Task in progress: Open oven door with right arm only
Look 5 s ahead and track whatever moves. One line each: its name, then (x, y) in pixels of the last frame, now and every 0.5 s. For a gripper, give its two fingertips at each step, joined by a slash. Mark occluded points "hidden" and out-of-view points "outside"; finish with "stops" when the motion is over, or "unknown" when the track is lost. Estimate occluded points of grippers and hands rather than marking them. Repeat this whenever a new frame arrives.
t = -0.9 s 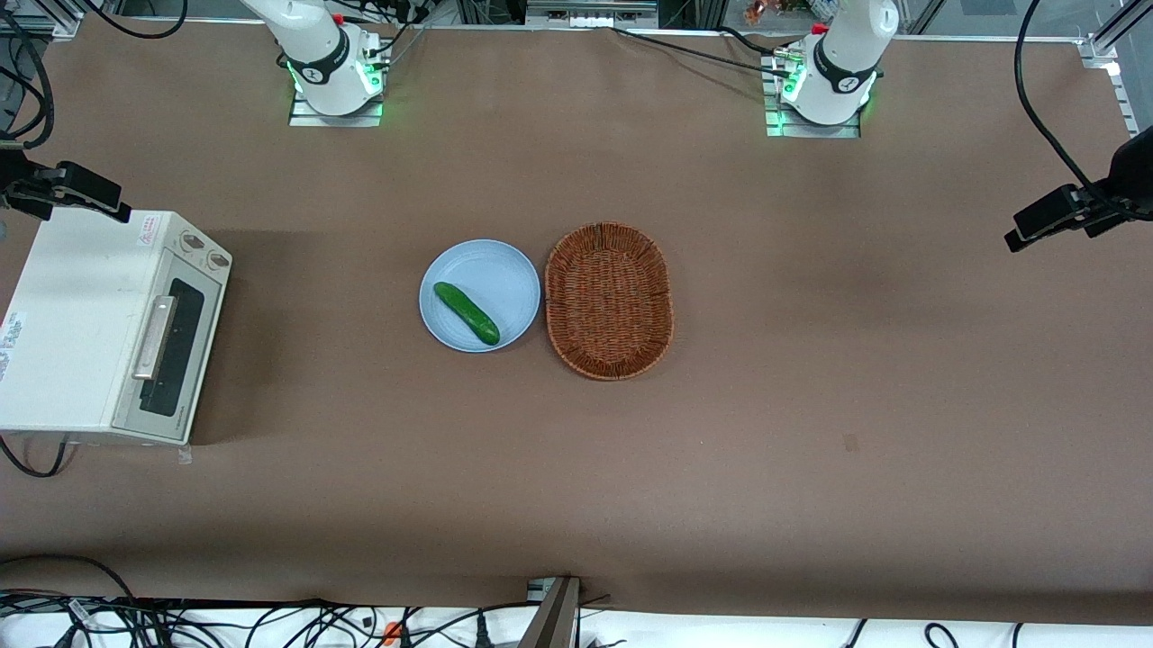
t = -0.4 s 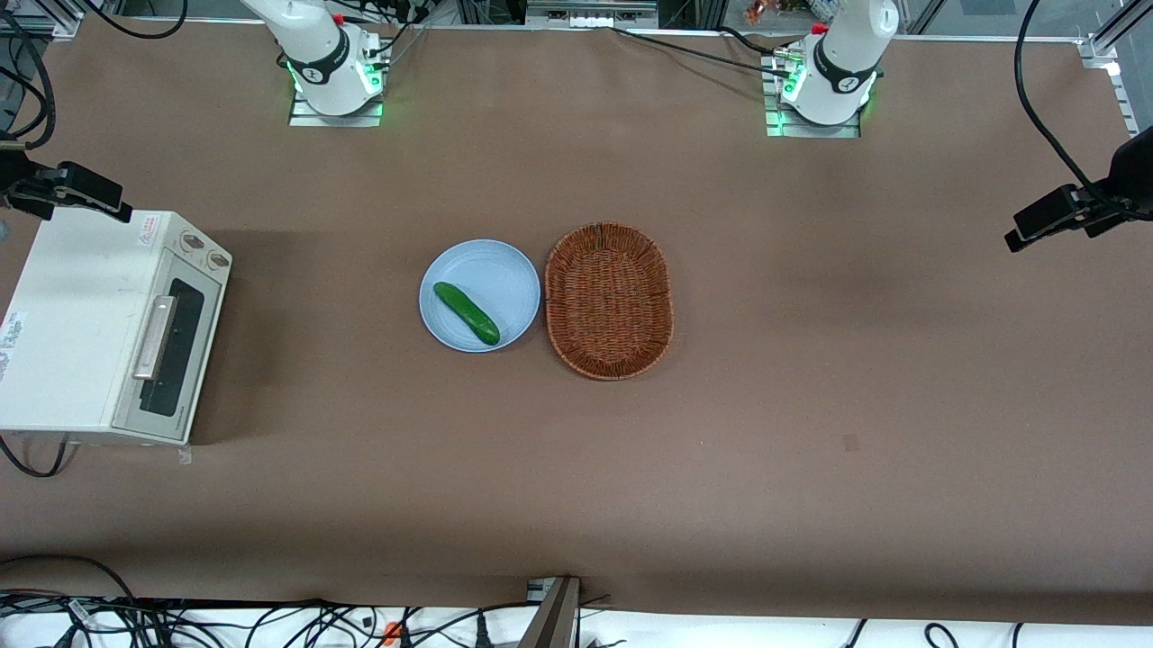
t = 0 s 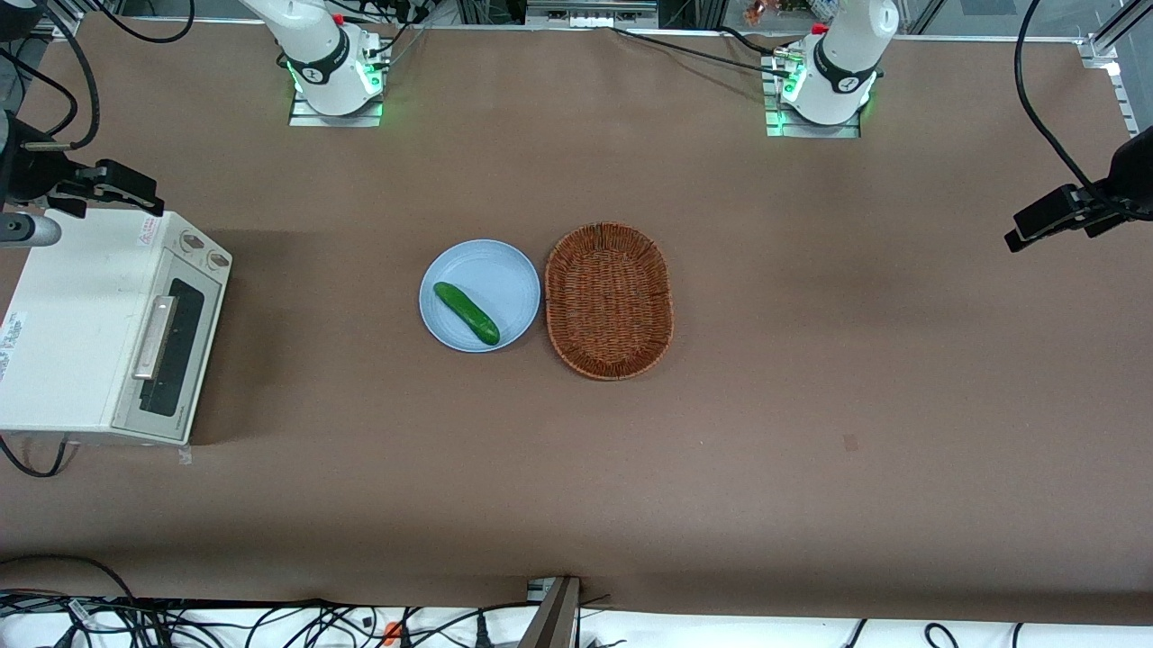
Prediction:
toaster oven door: (169, 347) (169, 347) (169, 347) (169, 347) (169, 347) (169, 347) (169, 347) (169, 347) (173, 347) (186, 347) (216, 353)
gripper: (89, 212)/(159, 210) (133, 226)/(198, 223) (177, 249)/(214, 247) (190, 276)/(193, 276) (162, 302)/(163, 302) (144, 320)/(145, 320) (153, 322)/(153, 322) (160, 322)/(161, 322) (179, 325)/(180, 325) (211, 330)/(212, 330) (265, 344)/(265, 344)

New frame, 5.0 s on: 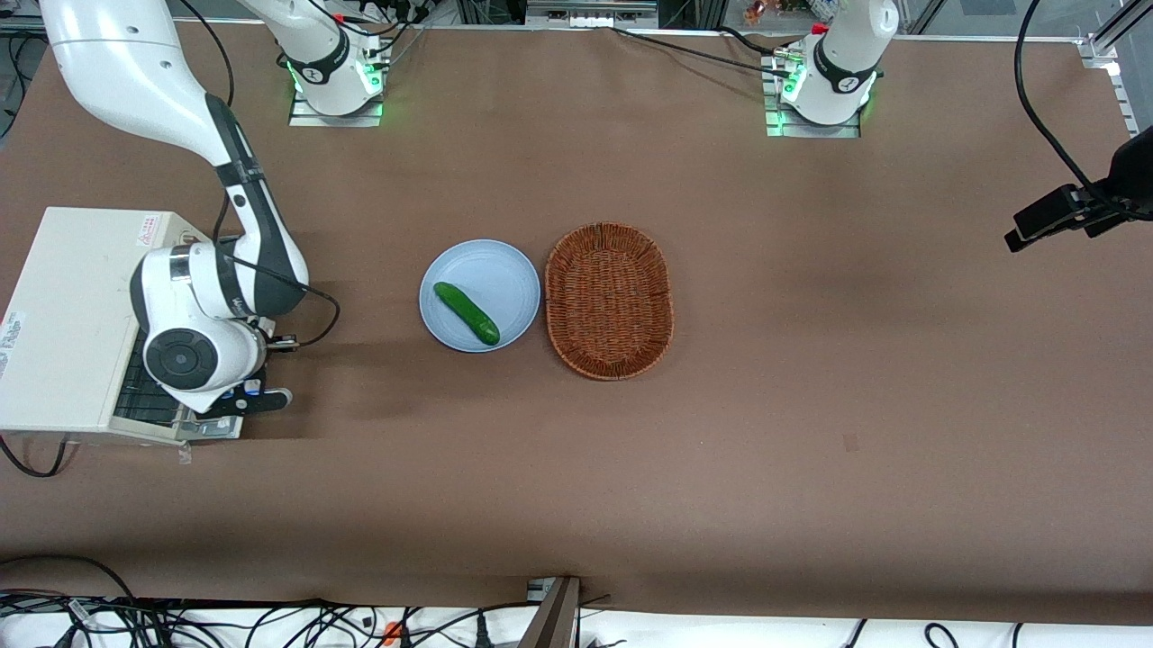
toaster oven door: (216, 353) (233, 359) (242, 363) stops
gripper: (265, 344)/(265, 344) (289, 354)/(289, 354) (298, 359)/(299, 359) (299, 359)/(300, 359) (319, 347)/(319, 347) (308, 357)/(309, 357) (246, 332)/(279, 335) (149, 274)/(213, 277) (73, 195)/(141, 201) (70, 185)/(136, 192) (62, 195)/(129, 202)

